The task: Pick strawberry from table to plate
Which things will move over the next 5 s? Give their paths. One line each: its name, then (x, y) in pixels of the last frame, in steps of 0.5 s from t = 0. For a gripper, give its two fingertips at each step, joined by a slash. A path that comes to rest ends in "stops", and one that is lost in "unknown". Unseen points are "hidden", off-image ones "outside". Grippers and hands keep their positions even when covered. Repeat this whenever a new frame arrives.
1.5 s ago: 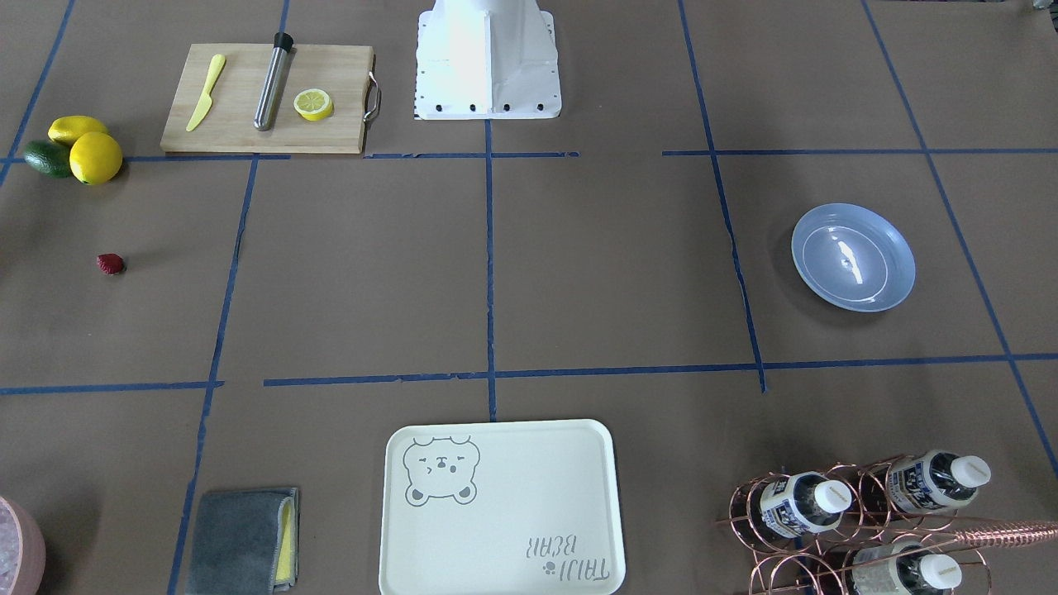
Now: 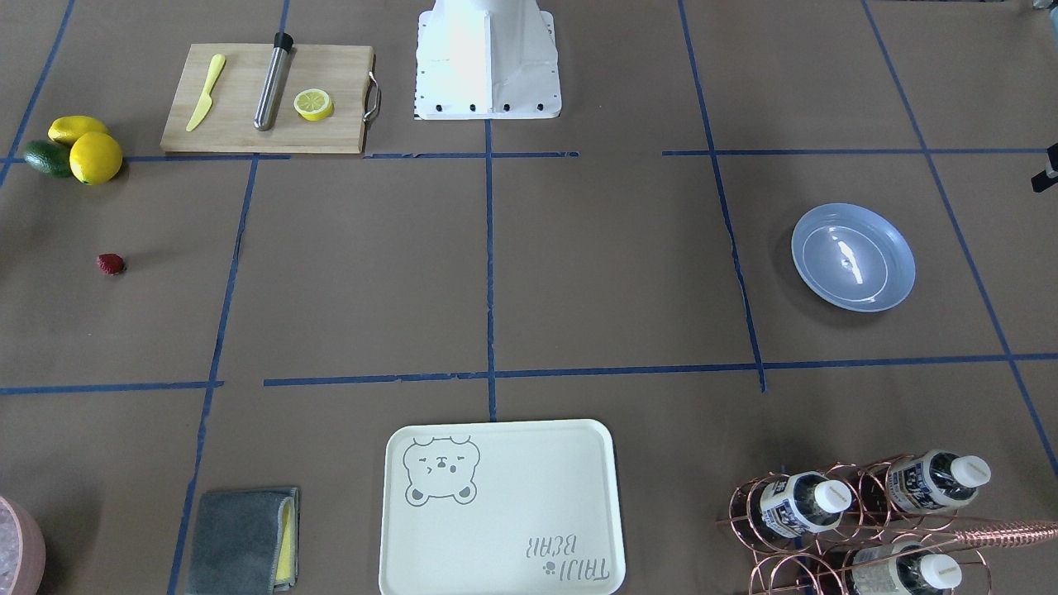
light blue plate: (853, 258) (853, 258) (853, 258) (853, 258) (853, 258) (852, 258) (831, 253) (809, 249) (714, 246) (589, 244) (520, 252)
robot's left gripper: outside/(1037, 187) outside/(1024, 196) (1019, 241)/(967, 218) (951, 261)/(904, 245) (931, 269)/(887, 256) (923, 270)/(885, 260) (911, 271)/(889, 265) (879, 268)/(874, 266) (805, 255)/(803, 254) (648, 249)/(646, 248) (574, 256)/(571, 255)

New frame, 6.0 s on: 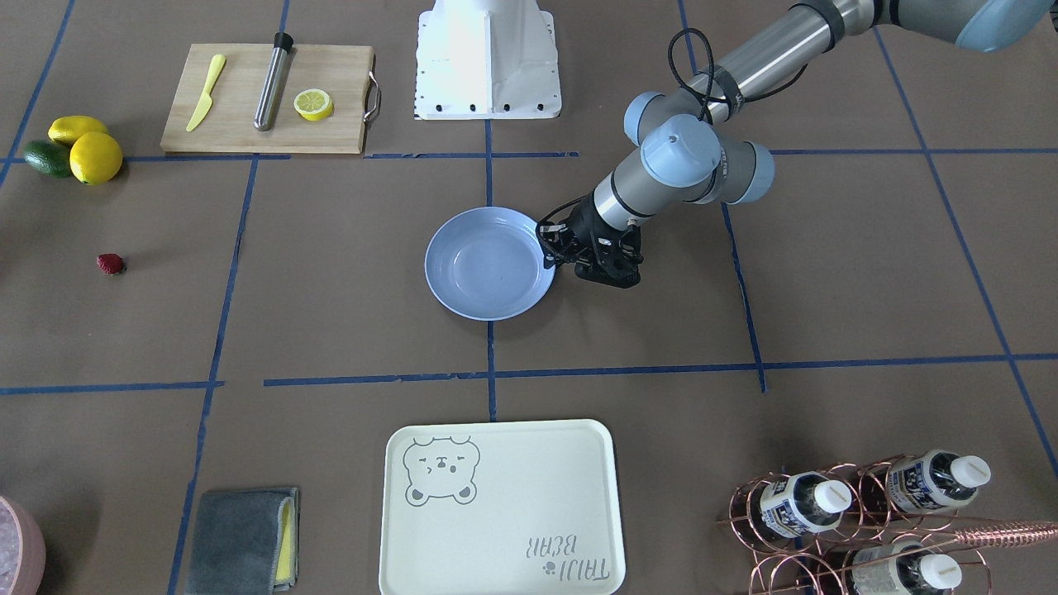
red strawberry: (111, 263) (111, 263) (111, 263) (111, 263) (111, 263) (111, 263) (111, 262) (137, 263) (224, 267) (353, 259) (439, 257)
robot's left gripper: (547, 267)/(545, 266) (543, 267)/(539, 266) (557, 270)/(525, 261) (560, 268)/(520, 257) (560, 267)/(518, 255) (562, 267)/(519, 255) (562, 267)/(520, 255) (563, 258)/(520, 244) (599, 245)/(556, 230) (686, 249)/(643, 236) (755, 252)/(711, 239)
robot's right gripper: outside outside outside (56, 233)/outside (120, 263)/(65, 266) (137, 263)/(84, 266) (130, 267)/(99, 269) (136, 260)/(117, 261) (210, 267)/(193, 267) (373, 268)/(355, 266) (487, 265)/(470, 261)

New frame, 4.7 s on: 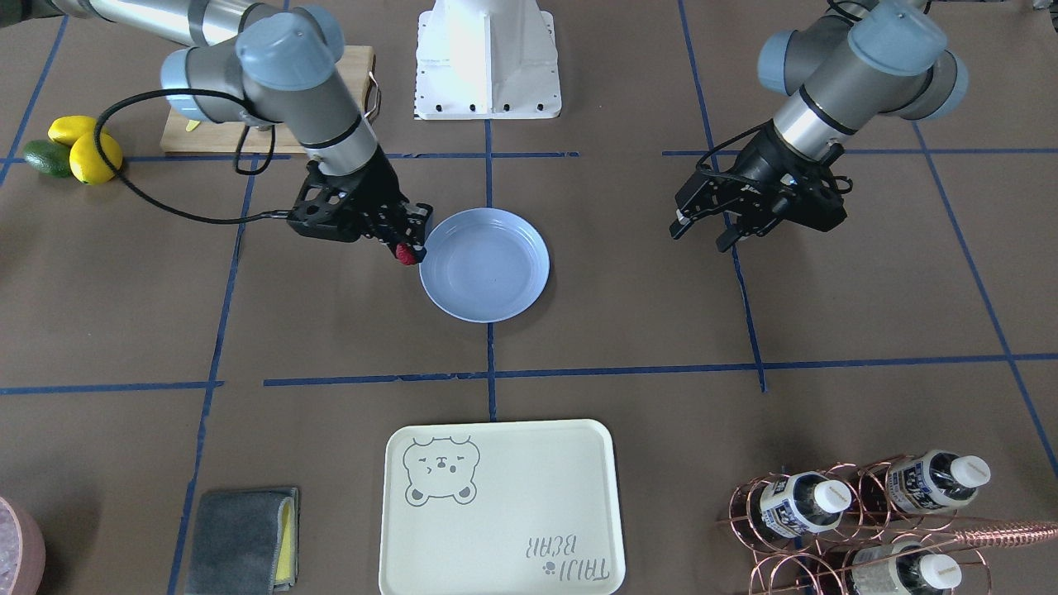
red strawberry: (407, 253) (455, 259) (491, 263) stops
robot's left gripper: (716, 249)/(672, 236) (761, 253)/(717, 240) (766, 253)/(720, 240) (766, 253)/(720, 240) (767, 253)/(720, 240) (767, 252)/(720, 238) (767, 252)/(720, 238) (789, 250)/(740, 234) (905, 256)/(848, 234) outside/(1032, 231) outside
robot's right gripper: (421, 260)/(403, 258) (499, 268)/(482, 263) (501, 272)/(484, 267) (498, 272)/(480, 268) (498, 271)/(481, 267) (496, 272)/(476, 266) (507, 269)/(458, 255) (448, 226)/(393, 214) (270, 204)/(206, 197) (71, 193)/outside outside

